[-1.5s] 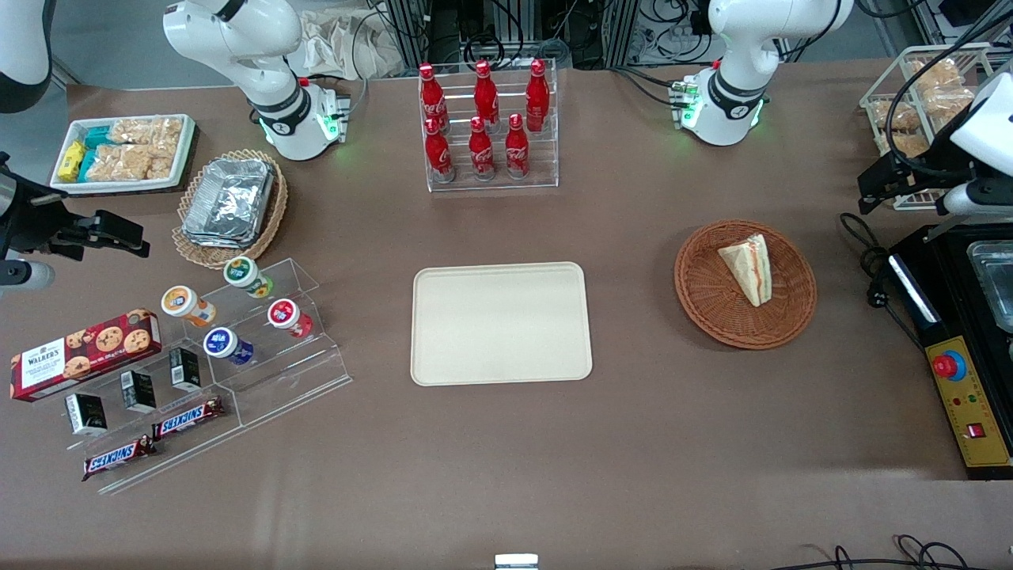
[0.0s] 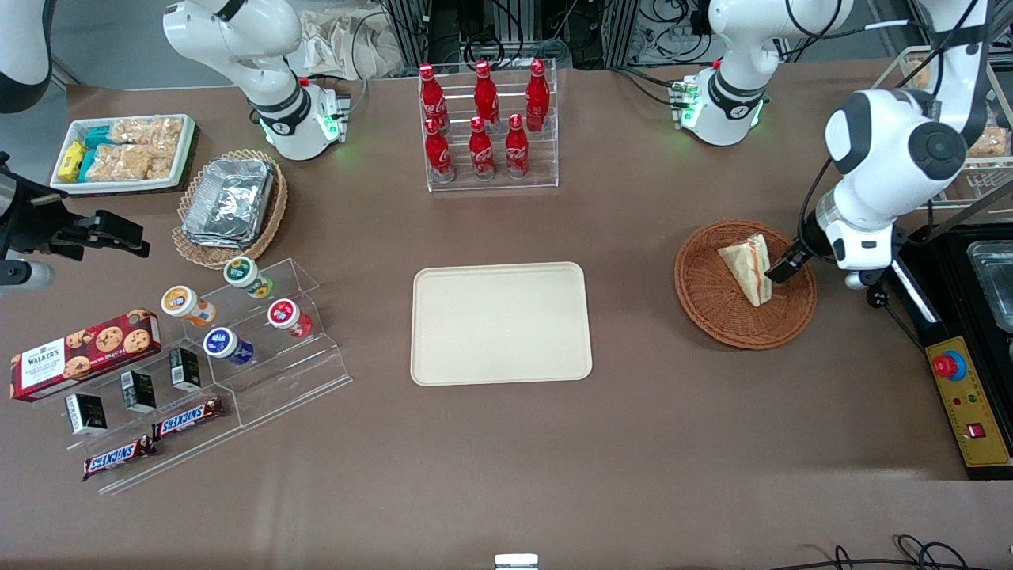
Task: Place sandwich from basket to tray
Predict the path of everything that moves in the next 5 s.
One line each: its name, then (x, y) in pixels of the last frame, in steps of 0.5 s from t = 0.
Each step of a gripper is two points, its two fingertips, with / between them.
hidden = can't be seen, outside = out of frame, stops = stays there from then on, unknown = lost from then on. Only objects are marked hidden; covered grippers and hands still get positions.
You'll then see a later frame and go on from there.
wrapped triangular sandwich: (749, 266) (749, 266) (749, 266) (748, 269) (768, 254) (800, 229) (818, 210) (715, 250) (612, 291) (572, 304) (569, 303)
right gripper: (769, 271)/(776, 282) (753, 269)/(760, 280) (737, 266)/(745, 277) (734, 263)/(742, 274) (755, 238)/(763, 251) (786, 204)/(794, 219) (804, 178)/(813, 194) (701, 235)/(717, 244) (599, 291)/(622, 293) (559, 314)/(585, 313) (553, 318)/(582, 317)

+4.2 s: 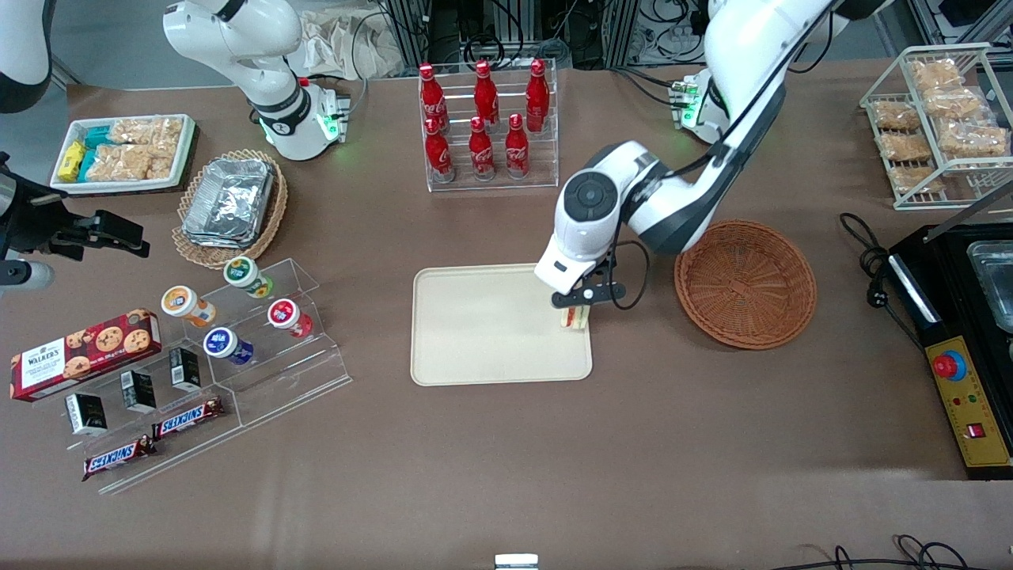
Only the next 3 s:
right gripper: (562, 312)/(587, 310) (557, 315)/(584, 314) (551, 319)/(580, 318) (576, 310)/(604, 312) (684, 267)/(703, 276) (792, 223)/(802, 240) (875, 190)/(878, 212)

